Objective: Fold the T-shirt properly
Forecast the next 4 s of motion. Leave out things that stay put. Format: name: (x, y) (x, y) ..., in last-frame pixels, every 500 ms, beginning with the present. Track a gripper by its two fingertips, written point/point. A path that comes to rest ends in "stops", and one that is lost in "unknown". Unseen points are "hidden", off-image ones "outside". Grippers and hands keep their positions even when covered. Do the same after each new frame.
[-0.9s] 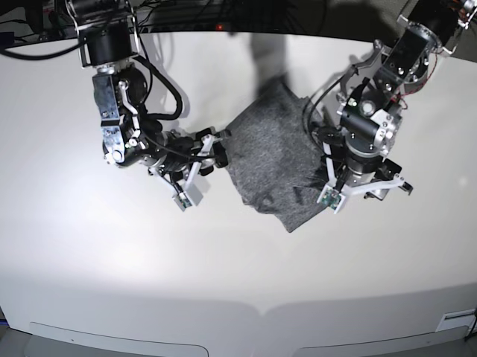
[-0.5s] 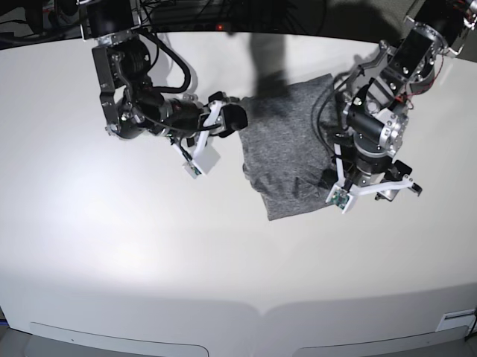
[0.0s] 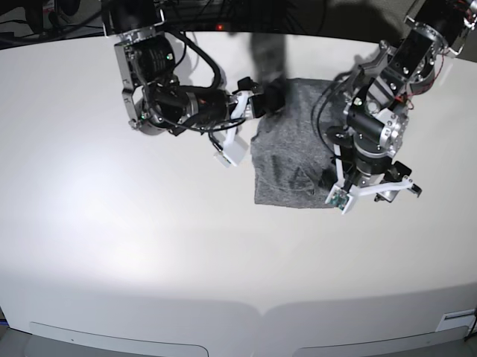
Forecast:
robot's left gripper: (375, 197)/(356, 184) (388, 203)/(369, 189) (395, 223)/(370, 213) (435, 157)/(412, 147) (472, 87)/(449, 78) outside outside outside outside
robot's right gripper: (287, 109)/(276, 118) (286, 118)/(275, 127) (225, 192)/(210, 200) (126, 138)/(111, 145) (76, 80)/(62, 85) (94, 3)/(81, 7) outside outside outside

